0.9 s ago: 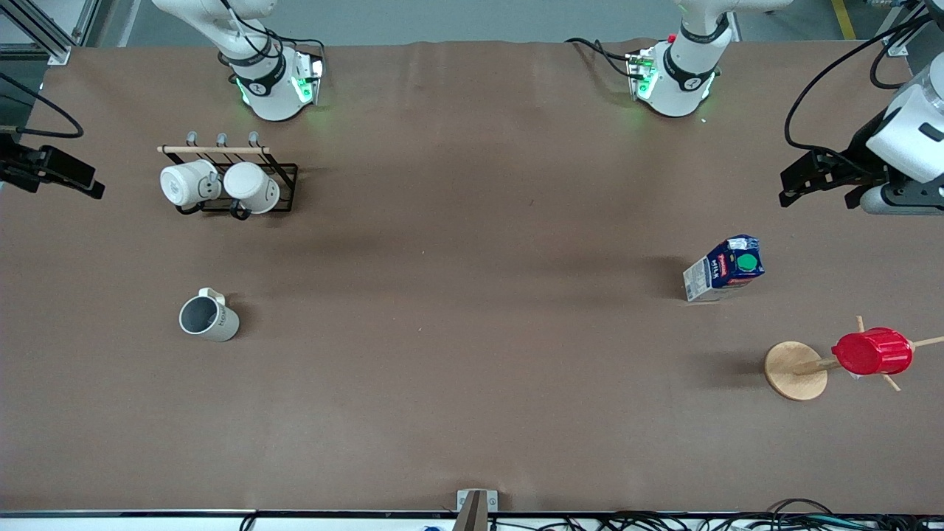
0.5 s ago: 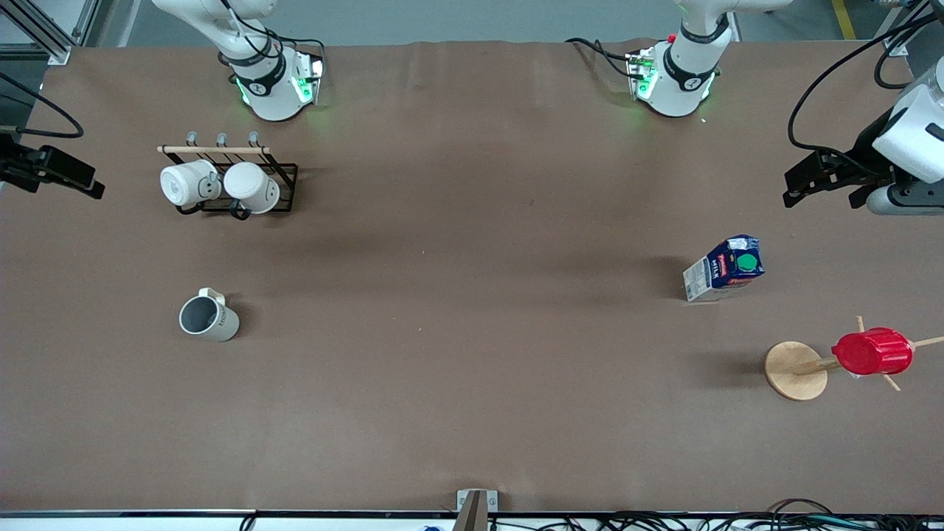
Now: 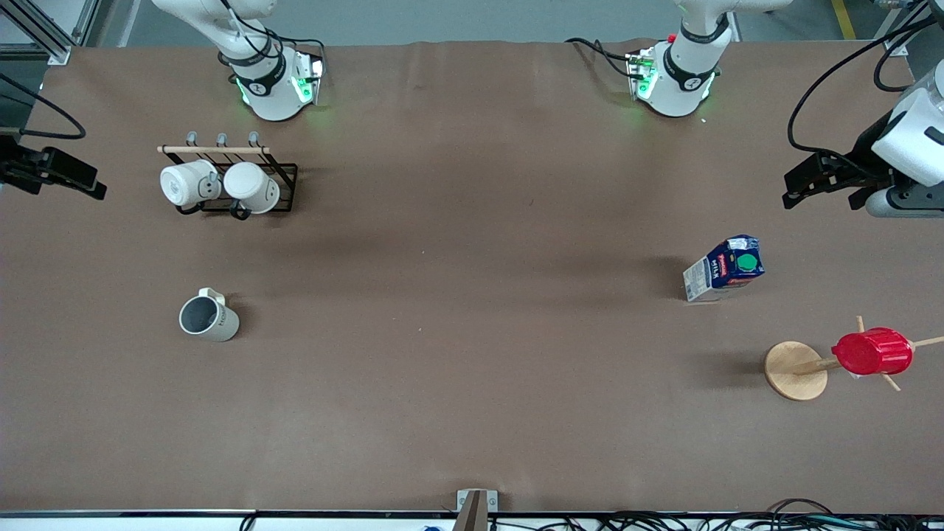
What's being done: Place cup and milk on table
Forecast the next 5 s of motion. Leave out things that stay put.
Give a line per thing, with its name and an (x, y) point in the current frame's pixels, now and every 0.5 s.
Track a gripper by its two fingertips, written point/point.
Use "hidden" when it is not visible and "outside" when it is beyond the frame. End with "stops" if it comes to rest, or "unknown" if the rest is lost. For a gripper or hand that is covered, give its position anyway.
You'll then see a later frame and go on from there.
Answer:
grey mug: (208, 316) (208, 316) (208, 316) (208, 316) (209, 316) (246, 312) (321, 303) (434, 288) (462, 282) stops
blue and white milk carton: (723, 270) (723, 270) (723, 270) (723, 270) (723, 270) (724, 272) (728, 281) (724, 295) (669, 314) (596, 313) (552, 297)
robot's left gripper: (787, 205)/(848, 205) (774, 228)/(831, 227) (743, 251)/(792, 249) (732, 261)/(777, 259) (725, 265)/(768, 263) (729, 267)/(753, 265) (736, 274)/(754, 273) (735, 288)/(754, 289) (680, 308)/(700, 310) (599, 304)/(617, 305) (548, 287)/(566, 287)
robot's right gripper: (43, 189)/(102, 194) (103, 268)/(154, 269) (138, 310)/(182, 308) (163, 316)/(204, 314) (186, 317)/(203, 316) (196, 314)/(198, 314) (308, 298)/(309, 299) (421, 280)/(423, 280) (449, 271)/(450, 272) (448, 274)/(452, 276) (434, 270)/(462, 285)

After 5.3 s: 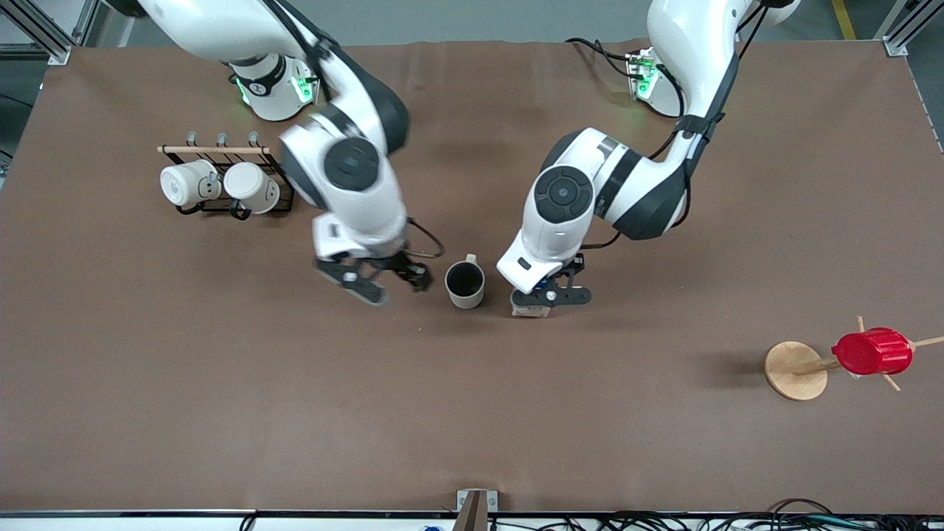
blue and white milk carton: (533, 288) (525, 283) (519, 278) (513, 273) stops
robot's left gripper: (531, 278)/(550, 278) (526, 275)/(544, 274) (518, 271)/(535, 271) (509, 265)/(527, 266) (498, 266)/(539, 267) (534, 254)/(585, 251) (620, 249)/(674, 243) (687, 232)/(743, 225) (745, 225)/(802, 221) (768, 218)/(825, 217) (751, 206)/(811, 206)
robot's right gripper: (379, 264)/(418, 287) (137, 241)/(191, 261) (6, 175)/(69, 186) (7, 177)/(71, 186) stops

